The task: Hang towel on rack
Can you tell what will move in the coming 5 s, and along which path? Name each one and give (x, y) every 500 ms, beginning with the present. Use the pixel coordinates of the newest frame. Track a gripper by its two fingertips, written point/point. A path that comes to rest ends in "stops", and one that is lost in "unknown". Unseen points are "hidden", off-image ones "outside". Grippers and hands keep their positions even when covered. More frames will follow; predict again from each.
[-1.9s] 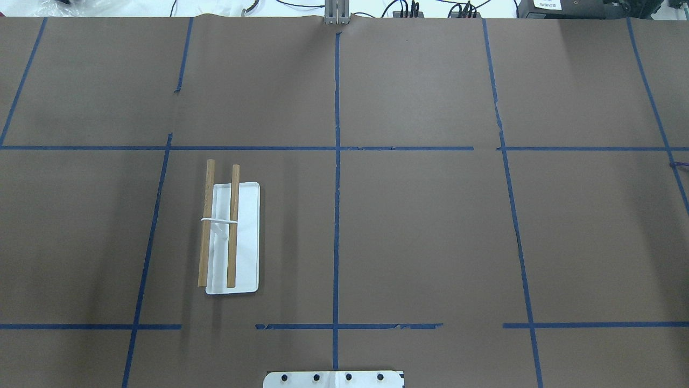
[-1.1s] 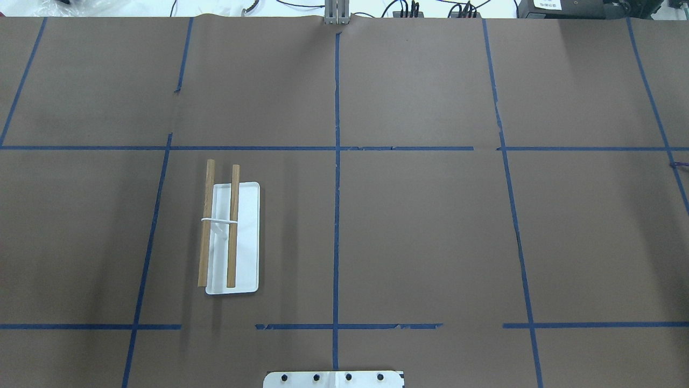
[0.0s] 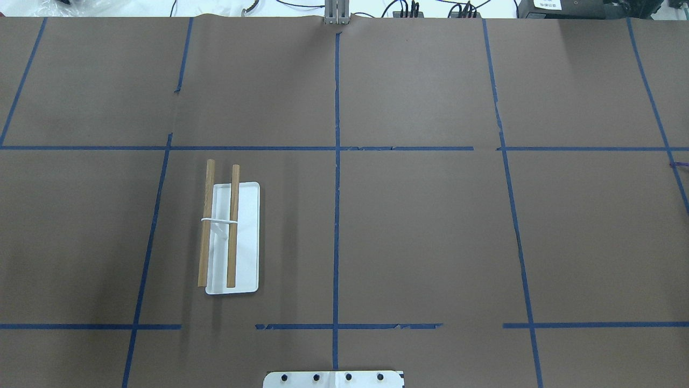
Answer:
purple towel: (683, 166) (683, 166) (683, 166) (683, 166) (683, 166) (683, 166) (683, 166) (683, 161) (674, 131) (664, 99) (607, 106)
robot's right gripper: outside outside outside outside outside outside outside outside outside outside (611, 86)/(614, 85)

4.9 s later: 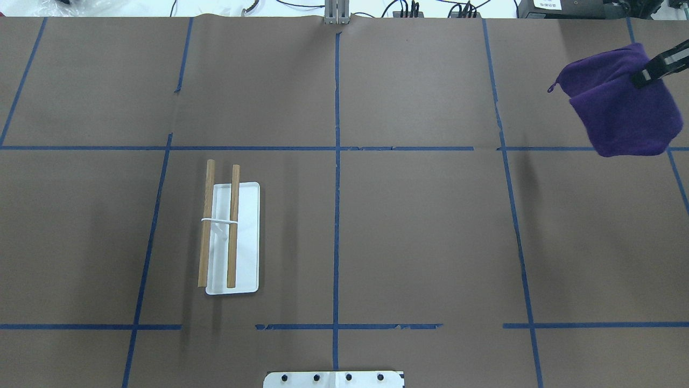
purple towel: (623, 103) (533, 116) (442, 124) (375, 126) (333, 135) (317, 142) (310, 148) (307, 152) (309, 152) (312, 162) (317, 170)
robot's left gripper: outside outside/(12, 88) (72, 85)/(97, 75) (177, 101)/(196, 68) (249, 129)/(267, 85) (291, 147)/(308, 97) (315, 152)/(332, 98) (321, 151)/(338, 96) (332, 138)/(339, 117) (334, 130)/(334, 129) (335, 129)/(336, 128)
robot's right gripper: (631, 84)/(634, 82) (535, 99)/(538, 98) (452, 95)/(456, 95) (373, 98)/(377, 99) (338, 111)/(342, 112) (329, 116)/(332, 117) (320, 123)/(324, 124) (317, 126)/(321, 127) (318, 126)/(321, 127) (325, 132)/(329, 132) (324, 131)/(353, 137)

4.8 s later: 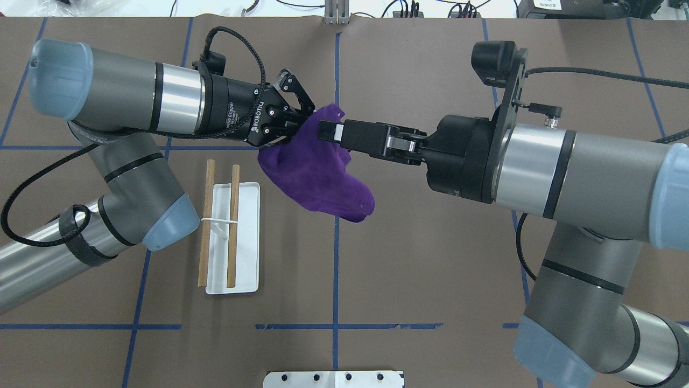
purple towel: (314, 168) (321, 173) (327, 169) (338, 143) (348, 160) (318, 158) (270, 168) (253, 189) (229, 207) (219, 210) (217, 211)
robot's left gripper: (335, 130)/(335, 128) (335, 128)/(336, 127) (338, 114)/(339, 113) (351, 95)/(351, 94) (350, 116)/(351, 114) (307, 115)/(308, 114) (259, 131)/(260, 130) (239, 167)/(240, 166) (186, 179)/(187, 178) (160, 192)/(161, 192) (150, 202)/(151, 201)
robot's right gripper: (321, 130)/(339, 133) (345, 146)/(381, 151) (489, 126)/(513, 133) (619, 67)/(640, 80) (659, 53)/outside outside outside outside outside stops

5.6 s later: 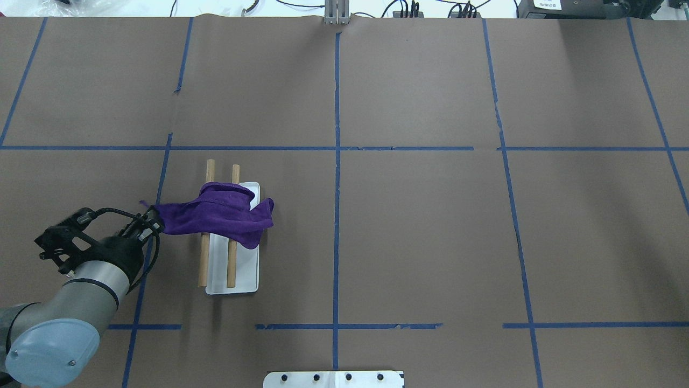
robot's left gripper: (142, 220)/(158, 211) (130, 242)/(169, 223) (107, 221)/(152, 207) (77, 190)/(126, 187) (50, 162)/(96, 170) outside/(6, 146) outside outside outside stops

